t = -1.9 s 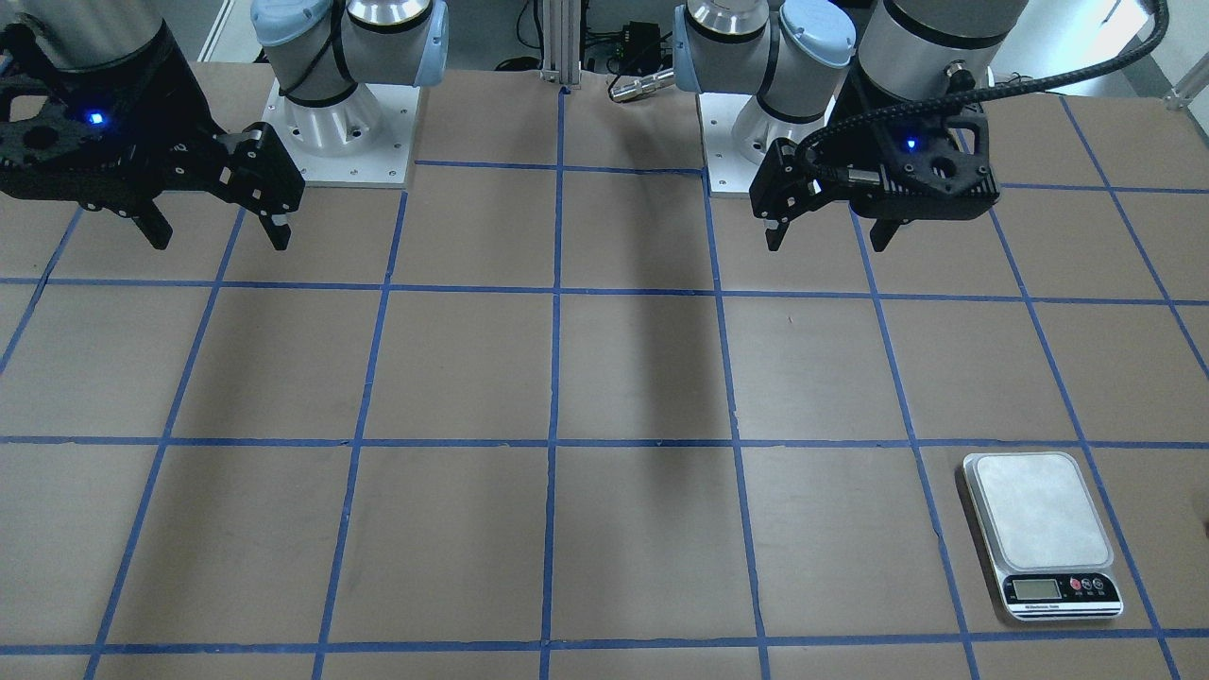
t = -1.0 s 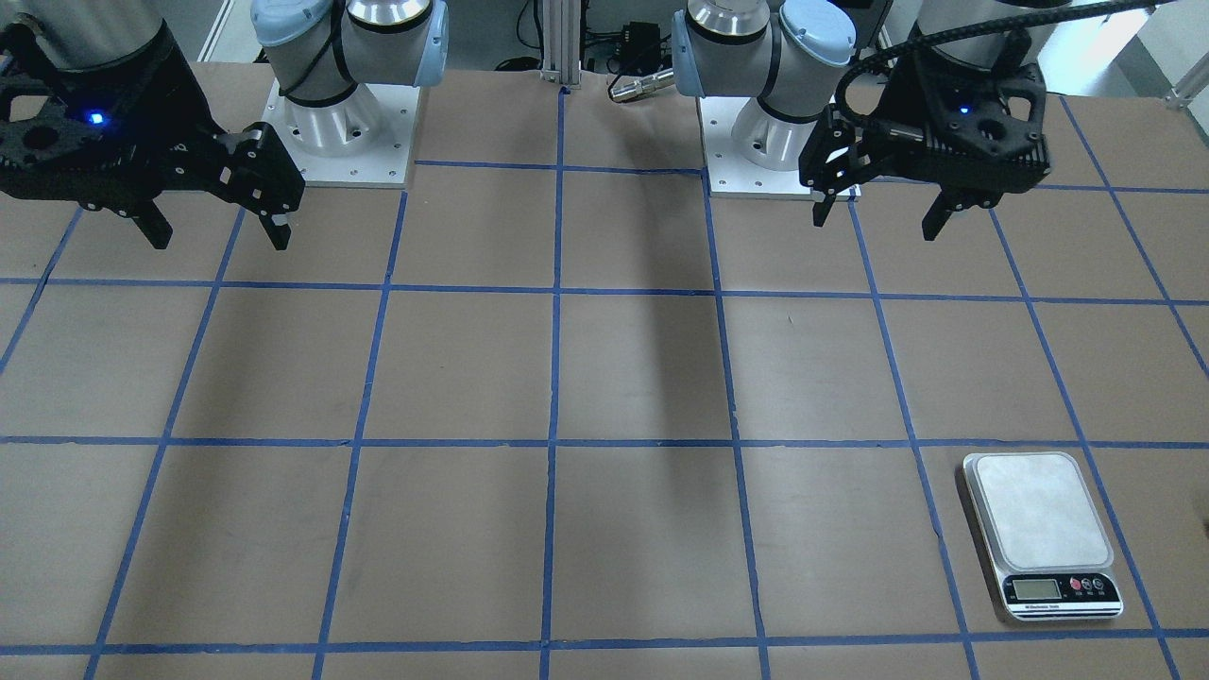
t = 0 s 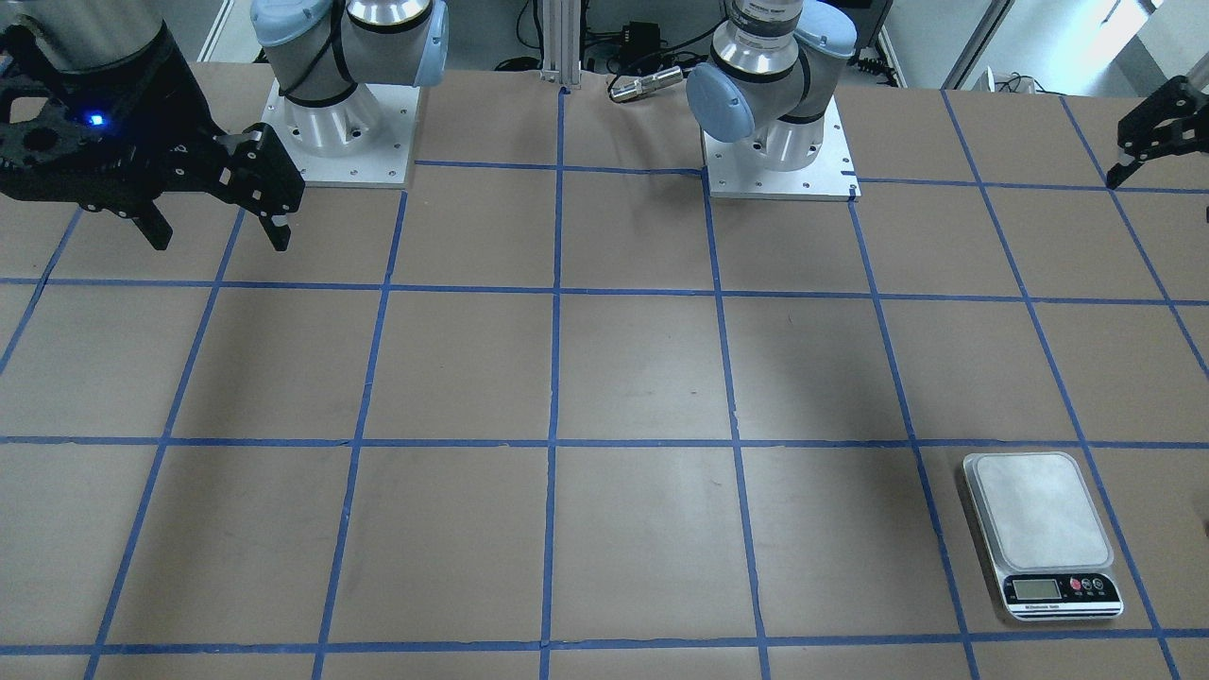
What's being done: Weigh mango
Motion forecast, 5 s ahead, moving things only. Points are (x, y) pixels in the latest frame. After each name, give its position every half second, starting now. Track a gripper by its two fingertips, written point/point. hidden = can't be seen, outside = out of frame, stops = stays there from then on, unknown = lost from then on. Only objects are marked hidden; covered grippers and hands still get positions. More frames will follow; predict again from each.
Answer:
robot's left gripper: (1201, 221)/(1110, 188) outside/(1171, 263) outside/(1207, 351) outside outside outside outside outside outside outside outside

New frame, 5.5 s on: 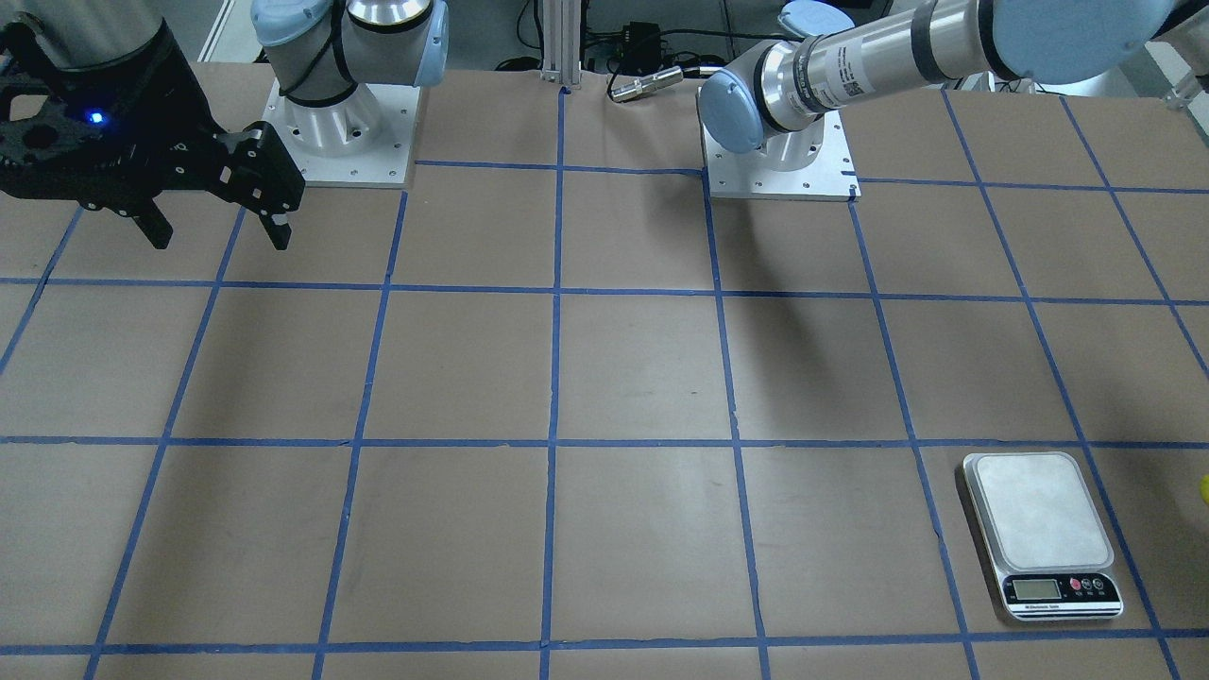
red-yellow mango: (1207, 489) (1158, 500) (1108, 511) (1067, 518) (1058, 512) stops
robot's left gripper: outside (1172, 540)/(1147, 494) (1094, 554)/(1071, 509) (1056, 553)/(1036, 509) (1045, 547)/(1025, 501) (1071, 552)/(1040, 483) (1116, 498)/(1078, 427) (1125, 374)/(1072, 303) (1105, 284)/(1029, 224) (1045, 266)/(953, 225) (942, 256)/(847, 231)

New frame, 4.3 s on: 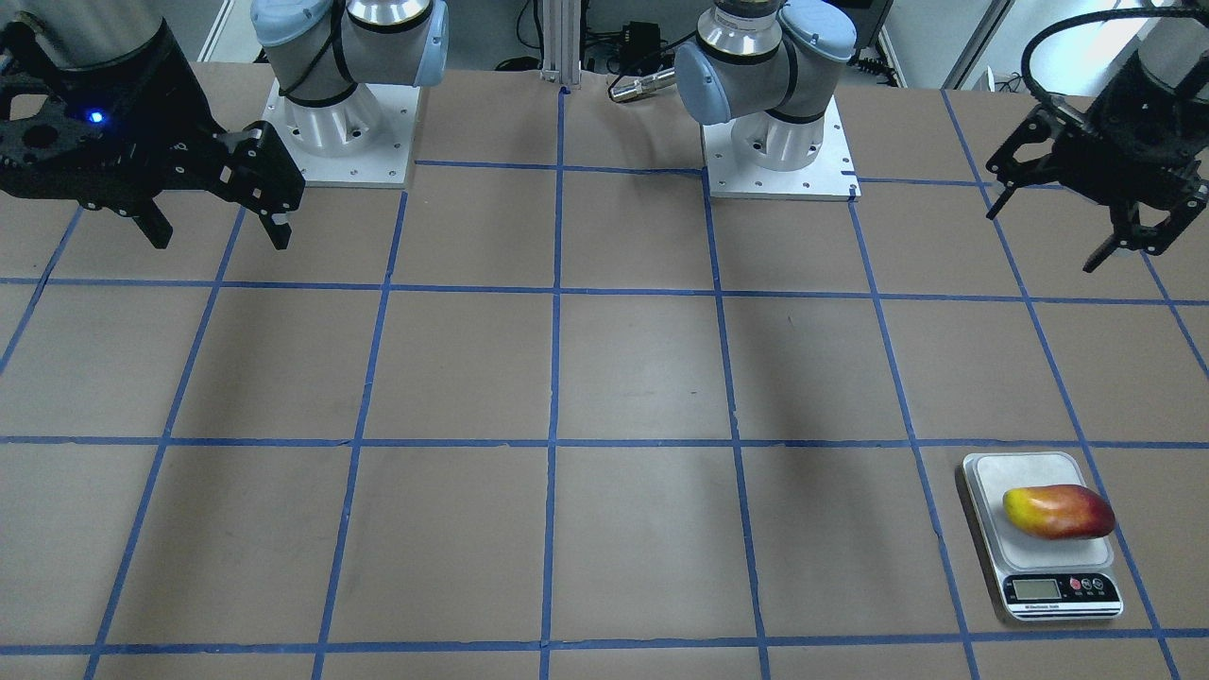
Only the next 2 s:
robot's left gripper: (1082, 267)/(994, 219) (989, 263)/(894, 230) (889, 246)/(795, 234) (857, 244)/(766, 242) (853, 256)/(761, 251)

